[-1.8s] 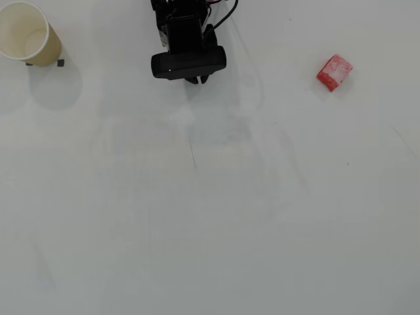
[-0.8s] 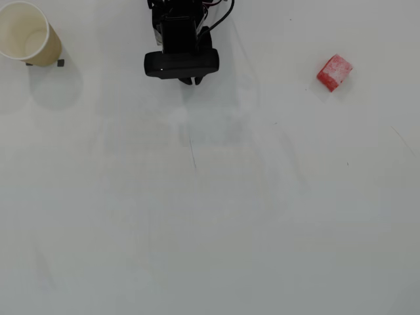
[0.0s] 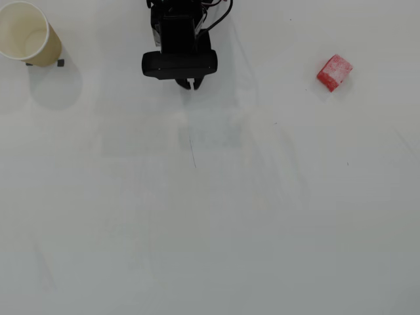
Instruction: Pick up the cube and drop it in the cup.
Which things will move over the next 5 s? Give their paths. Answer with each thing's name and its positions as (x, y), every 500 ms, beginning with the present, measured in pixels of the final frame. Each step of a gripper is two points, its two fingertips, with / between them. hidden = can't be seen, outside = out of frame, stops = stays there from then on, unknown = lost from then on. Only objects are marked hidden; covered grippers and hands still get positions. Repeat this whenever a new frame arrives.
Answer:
gripper: (193, 89)/(193, 89) (194, 128)/(194, 128) (218, 126)/(218, 126) (258, 110)/(258, 110) (289, 86)/(289, 86) (298, 77)/(298, 77) (309, 58)/(309, 58) (307, 48)/(307, 48) (310, 47)/(300, 68) (306, 43)/(283, 92) (299, 49)/(276, 97)

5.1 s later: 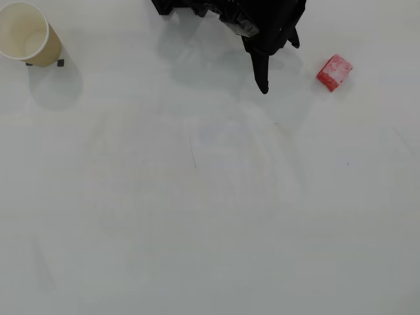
gripper: (301, 50)/(277, 98) (320, 51)/(298, 101) (335, 47)/(316, 98) (346, 53)/(328, 104) (348, 61)/(328, 111) (355, 49)/(339, 100) (353, 48)/(338, 99) (343, 61)/(325, 109) (349, 67)/(330, 116) (349, 70)/(330, 118) (352, 74)/(331, 122)

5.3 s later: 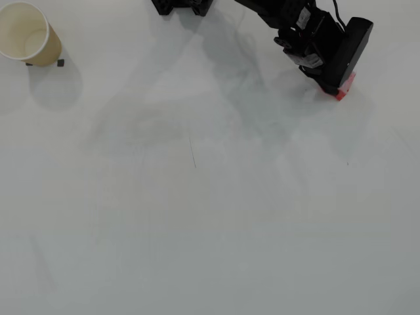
red cube: (339, 81) (339, 89) (333, 101) (278, 126) (206, 146) (127, 141) (55, 107) (19, 65) (17, 42) (14, 18) (20, 14)
gripper: (355, 76)/(347, 95) (355, 76)/(348, 91) (354, 97)/(345, 112) (304, 125)/(290, 137) (225, 153)/(205, 157) (137, 153)/(116, 148) (57, 126)/(38, 115) (12, 74)/outside outside (1, 22)/outside (15, 25)/(7, 8)

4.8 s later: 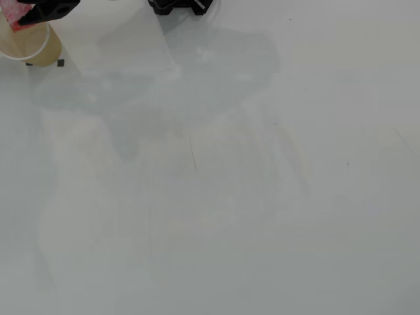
red cube: (17, 12) (24, 15) (33, 29) (29, 32) (24, 36) (21, 37) (20, 35) (19, 33) (19, 33) (21, 27) (28, 41)
gripper: (9, 23)/(0, 6) (17, 26)/(9, 9) (30, 40)/(20, 24) (20, 45)/(10, 30) (17, 48)/(7, 32) (5, 48)/outside (6, 47)/outside (10, 44)/(1, 28) (10, 44)/(1, 28) (13, 36)/(4, 21) (13, 34)/outside

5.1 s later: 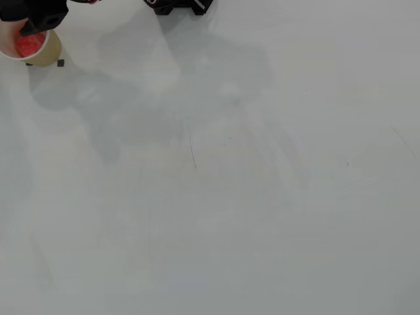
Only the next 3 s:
gripper: (13, 34)/outside (13, 34)/outside (6, 37)/(4, 34) (23, 62)/(23, 62) (92, 107)/(92, 107) (165, 117)/(165, 117) (190, 102)/(190, 102)

